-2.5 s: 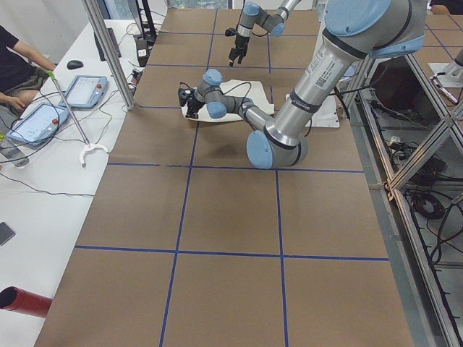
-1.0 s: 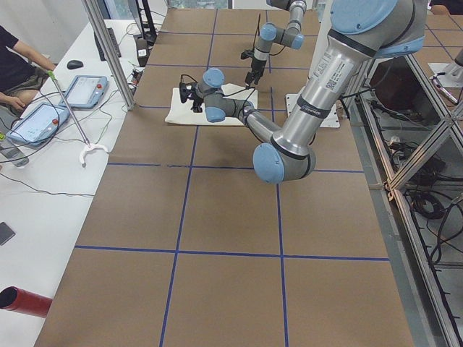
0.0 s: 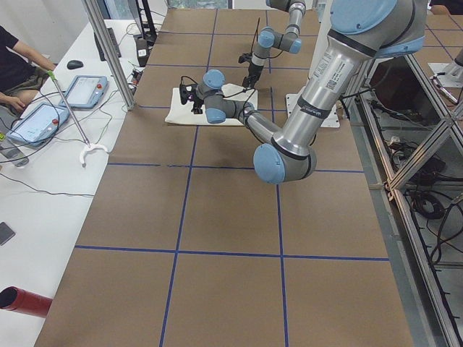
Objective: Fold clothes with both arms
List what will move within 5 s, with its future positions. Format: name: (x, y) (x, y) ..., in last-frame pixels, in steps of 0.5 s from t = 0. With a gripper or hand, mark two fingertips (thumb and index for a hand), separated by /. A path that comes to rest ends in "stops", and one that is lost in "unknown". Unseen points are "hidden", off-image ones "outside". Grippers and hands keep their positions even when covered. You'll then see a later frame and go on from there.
robot's left gripper: (193, 111)/(191, 101) (193, 111)/(191, 102) (193, 111)/(191, 102) (200, 109)/(198, 100) (244, 114)/(240, 105) (258, 125)/(252, 116) (260, 126)/(257, 119) (260, 113)/(260, 112) (269, 92)/(269, 92) (244, 85)/(243, 84) (227, 93)/(226, 93)
robot's right gripper: (244, 92)/(251, 88) (245, 92)/(250, 89) (247, 90)/(248, 90) (248, 87)/(249, 87) (250, 85)/(251, 84) (250, 85)/(251, 84) (250, 85)/(251, 84) (253, 84)/(253, 84) (262, 74)/(262, 74) (245, 67)/(245, 67) (227, 72)/(227, 72)

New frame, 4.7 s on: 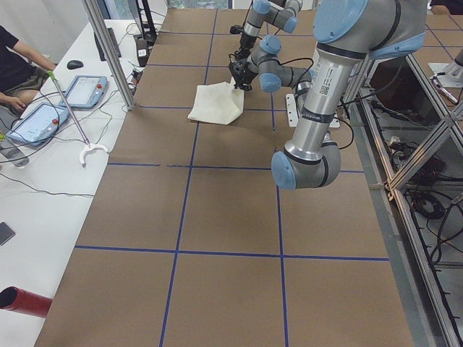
cream cloth garment: (218, 101) (216, 102) (212, 102) (207, 102) (203, 102) stops
robot's left gripper: (235, 88)/(235, 87) (221, 96)/(221, 95) (205, 102)/(205, 101) (188, 107)/(187, 104) (188, 101)/(188, 93) stops
robot's right gripper: (237, 69)/(237, 69) (223, 74)/(223, 73) (209, 81)/(210, 81) (198, 84)/(199, 83) (188, 74)/(195, 71) (192, 79)/(201, 75) (192, 81)/(198, 76) (193, 83)/(196, 77) (196, 85)/(197, 80) (196, 83)/(196, 82) (189, 80)/(189, 80)

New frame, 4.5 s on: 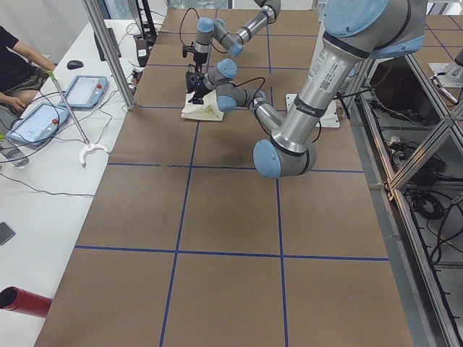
robot's left gripper: (189, 102)/(189, 93) (190, 102)/(189, 94) (190, 103)/(188, 95) (190, 104)/(189, 95) (190, 104)/(189, 95) (190, 104)/(189, 95) (191, 104)/(189, 95) (191, 104)/(190, 95) (191, 104)/(190, 95) (192, 104)/(190, 96) (197, 113)/(196, 107)
robot's right gripper: (196, 83)/(196, 82) (187, 80)/(187, 79) (180, 81)/(180, 80) (179, 81)/(179, 78) (185, 77)/(185, 69) (194, 74)/(199, 67) (190, 76)/(200, 73) (189, 78)/(197, 77) (192, 81)/(197, 79) (194, 81)/(194, 81) (185, 78)/(185, 78)

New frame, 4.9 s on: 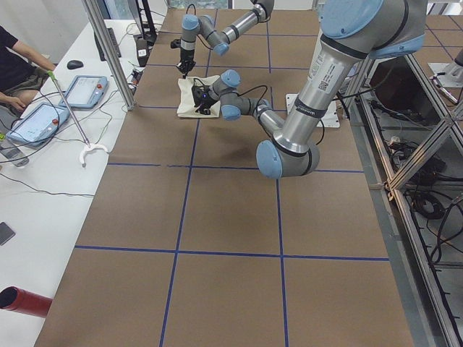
robot's left gripper: (197, 112)/(195, 105) (202, 116)/(202, 116) (209, 111)/(209, 111) (217, 106)/(217, 105) (224, 104)/(224, 103) (231, 101)/(231, 101) (235, 96)/(235, 96) (227, 94)/(227, 90) (218, 95)/(218, 91) (212, 95)/(212, 95) (211, 105)/(211, 105)
robot's right gripper: (185, 79)/(186, 79) (183, 78)/(184, 78) (183, 79)/(183, 79) (182, 79)/(183, 79) (183, 79)/(183, 79) (182, 80)/(182, 80) (181, 80)/(181, 79) (172, 74)/(182, 71) (177, 70)/(189, 67) (183, 67)/(194, 64) (184, 65)/(194, 62)

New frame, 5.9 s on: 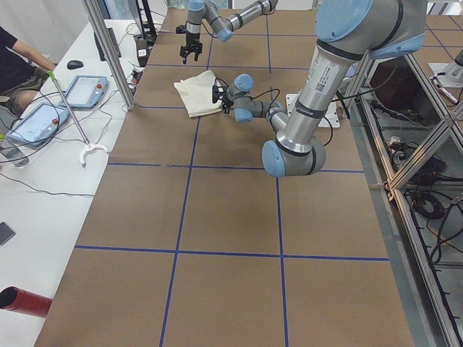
hand on the left: (9, 98)/(7, 100) (18, 92)/(18, 95) (27, 86)/(29, 90) (37, 80)/(40, 85) (39, 80)/(42, 86) (41, 81)/(44, 86) (39, 78)/(44, 82) stops
robot's left gripper: (221, 107)/(221, 107) (221, 104)/(221, 104) (199, 125)/(199, 125) (174, 168)/(174, 167) (183, 202)/(188, 191) (202, 226)/(213, 203) (203, 222)/(214, 200) (203, 222)/(214, 200) (205, 227)/(213, 204) (203, 227)/(211, 203) (195, 218)/(205, 195)
robot's right gripper: (185, 64)/(196, 61) (194, 54)/(203, 51) (204, 28)/(209, 25) (216, 10)/(216, 6) (224, 3)/outside (227, 4)/outside (228, 5)/outside (229, 9)/(228, 4) (228, 12)/(228, 6) stops

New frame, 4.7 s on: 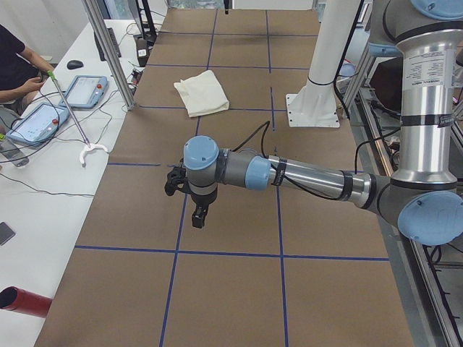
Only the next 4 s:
hand on the right: (48, 72)/(53, 72) (52, 69)/(57, 68) (46, 72)/(51, 73) (40, 77)/(44, 80) (40, 77)/(44, 81) (40, 77)/(44, 81) (40, 77)/(44, 81) stops
robot's left gripper: (201, 225)/(210, 201) (193, 216)/(203, 193) (192, 216)/(202, 194) (192, 216)/(202, 193) (192, 216)/(202, 193) (192, 220)/(202, 198) (191, 228)/(201, 205) stops

